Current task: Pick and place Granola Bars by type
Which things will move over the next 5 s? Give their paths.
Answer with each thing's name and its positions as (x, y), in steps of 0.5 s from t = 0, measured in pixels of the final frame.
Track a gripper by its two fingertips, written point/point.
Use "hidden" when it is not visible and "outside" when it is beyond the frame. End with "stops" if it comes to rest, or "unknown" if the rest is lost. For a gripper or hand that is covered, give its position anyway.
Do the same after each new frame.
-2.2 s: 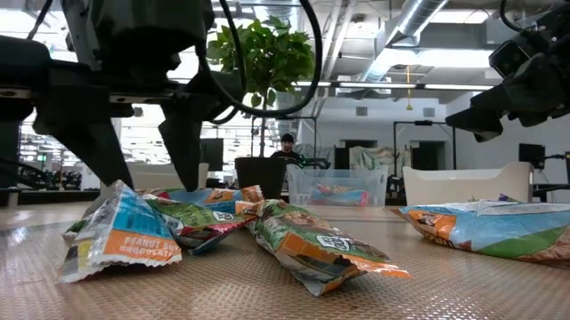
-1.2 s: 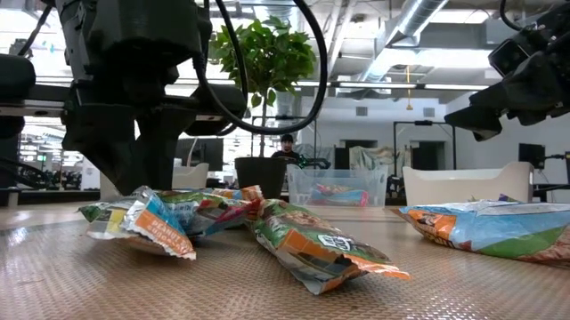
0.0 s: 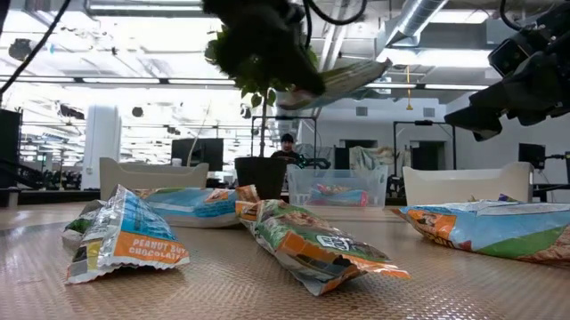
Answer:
green and pink granola bar: (333, 84) (343, 120) (351, 148) (336, 184) stops
light blue granola bar: (198, 206) (198, 206) (198, 206) (198, 206) (198, 206) (198, 206) (198, 206) (198, 206) (198, 206) (203, 205) (249, 178)
robot's left gripper: (323, 91)/(323, 92) (331, 124)/(332, 124) (343, 139)/(343, 140) (332, 146)/(338, 155) (356, 141)/(362, 153) (357, 137)/(345, 147) (374, 114)/(353, 128) (278, 136)/(247, 142) (212, 209)/(182, 218) (213, 212)/(206, 214) (260, 195)/(259, 195)

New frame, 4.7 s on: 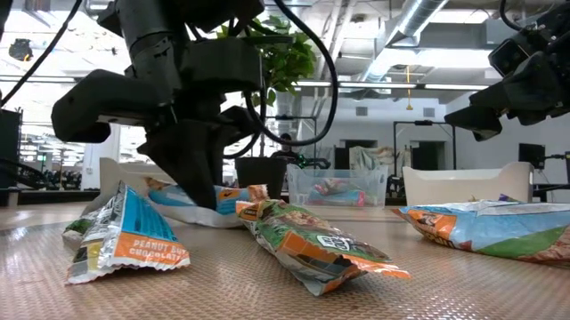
light blue granola bar: (205, 204) (278, 162) (321, 97) (363, 32) (365, 31) (368, 37) (383, 75) (430, 112) (460, 132) (468, 149) hidden
robot's left gripper: (219, 210)/(218, 210) (287, 162)/(287, 162) (357, 54)/(357, 54) (370, 34)/(370, 34) (372, 31)/(372, 31) (373, 30)/(373, 30) (359, 61)/(369, 48) (347, 86)/(362, 72) (346, 90)/(360, 77) (342, 97)/(356, 85) (341, 107)/(348, 95)
robot's right gripper: (466, 105)/(444, 122) (462, 87)/(440, 106) (440, 39)/(429, 70) (410, 28)/(405, 56) (373, 2)/(370, 31) (362, 12)/(361, 23) (367, 60)/(368, 64) (424, 98)/(428, 99) (457, 118)/(462, 119) (459, 129)/(471, 129) (435, 121)/(453, 125)

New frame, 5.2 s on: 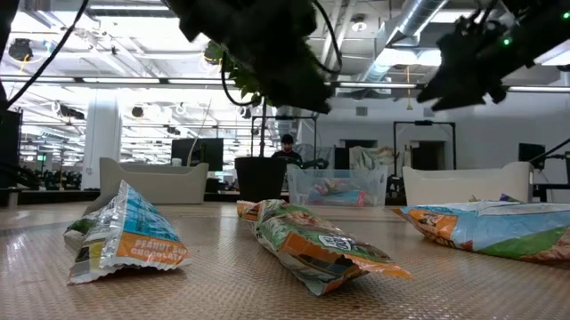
peanut butter chocolate granola bar: (124, 236) (124, 236) (124, 236) (124, 236) (122, 237) (133, 218) (244, 118) (338, 50) (355, 29) (360, 16) (359, 17)
robot's left gripper: (331, 110)/(332, 96) (207, 147)/(170, 140) (153, 194)/(94, 202) (146, 202)/(71, 213) (150, 224)/(72, 239) (141, 231)/(106, 239) (251, 117)/(247, 118) (344, 65)/(347, 63) (355, 44)/(358, 41) (360, 33)/(363, 29) (362, 33)/(365, 29)
robot's right gripper: (418, 101)/(432, 108) (414, 85)/(425, 94) (411, 77)/(421, 90) (413, 73)/(422, 88) (413, 74)/(422, 88) (412, 80)/(420, 93) (418, 68)/(423, 85) (407, 37)/(413, 64) (385, 14)/(389, 42) outside/(364, 19) (348, 8)/(351, 18)

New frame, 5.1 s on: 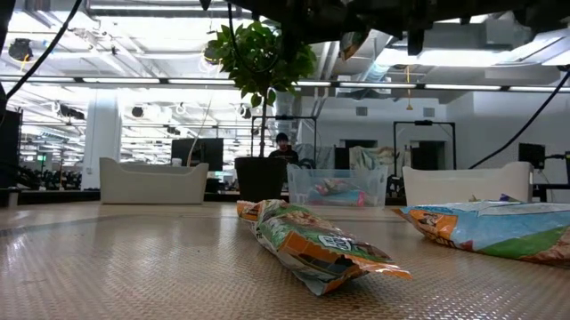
peanut butter chocolate granola bar: (359, 18) (373, 61) (406, 108) (440, 137) (458, 154) hidden hidden hidden hidden hidden hidden
green and orange granola bar: (313, 244) (313, 244) (313, 244) (313, 244) (313, 244) (313, 244) (313, 243) (310, 243) (316, 244) (324, 228) (337, 204)
robot's left gripper: (362, 34)/(364, 30) (351, 56)/(362, 42) (326, 95)/(342, 79) (320, 102)/(334, 88) (323, 97)/(333, 83) (303, 105)/(289, 91) (298, 119)/(262, 125) (299, 203)/(236, 215) (295, 224)/(223, 235) (275, 226)/(255, 230) (296, 201)/(289, 204)
robot's right gripper: (348, 10)/(350, 16) (354, 40)/(355, 42) (393, 107)/(396, 107) (435, 130)/(439, 129) (450, 155)/(463, 152) (439, 156)/(458, 155) (399, 121)/(412, 132) (395, 110)/(407, 124) stops

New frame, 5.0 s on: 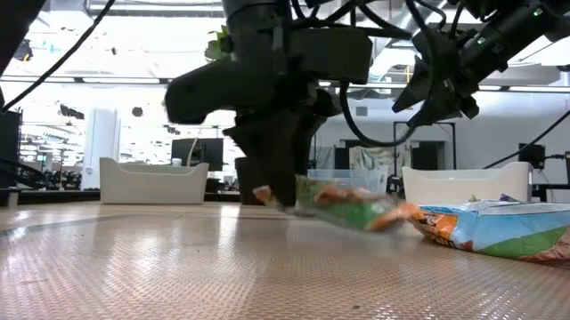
green and orange granola bar: (337, 204) (337, 106) (344, 76) (352, 51) (352, 50) (353, 54) (367, 84) (424, 120) (470, 149) hidden hidden
robot's left gripper: (296, 201)/(289, 204) (313, 122)/(314, 122) (327, 96)/(331, 93) (342, 74)/(347, 69) (347, 65)/(352, 59) (346, 69)/(350, 64) (333, 90)/(348, 74) (323, 106)/(339, 91) (320, 110)/(335, 96) (336, 89)/(334, 68) (337, 52)/(317, 38)
robot's right gripper: (394, 110)/(408, 124) (394, 110)/(408, 124) (373, 73)/(385, 96) (361, 29)/(368, 56) (346, 37)/(354, 59) (351, 43)/(353, 48) (360, 77)/(361, 80) (422, 120)/(424, 121) (465, 146)/(467, 146) (460, 158)/(474, 156) (414, 123)/(429, 132)

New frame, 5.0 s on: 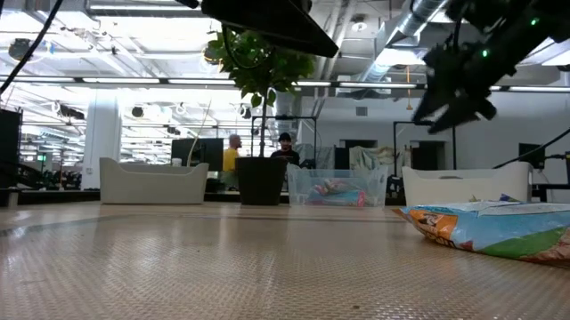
light blue granola bar: (497, 230) (497, 230) (497, 230) (495, 228) (468, 206) (387, 140) (354, 106) (367, 82) (385, 58) (381, 38) (395, 35)
robot's left gripper: (337, 52)/(317, 38) (411, 116)/(393, 127) (461, 207)/(425, 234) (470, 239)/(444, 261) (464, 209)/(462, 211) (365, 132)/(364, 133) (343, 99)/(343, 100) (361, 80)/(362, 81) (387, 59)/(389, 59) (383, 42)/(385, 42) (399, 29)/(401, 29)
robot's right gripper: (414, 123)/(429, 132) (404, 79)/(413, 99) (407, 75)/(415, 96) (407, 75)/(415, 96) (407, 76)/(415, 96) (413, 87)/(423, 106) (413, 91)/(426, 109) (399, 68)/(412, 92) (387, 33)/(396, 61) (386, 38)/(396, 63) (385, 21)/(391, 45)

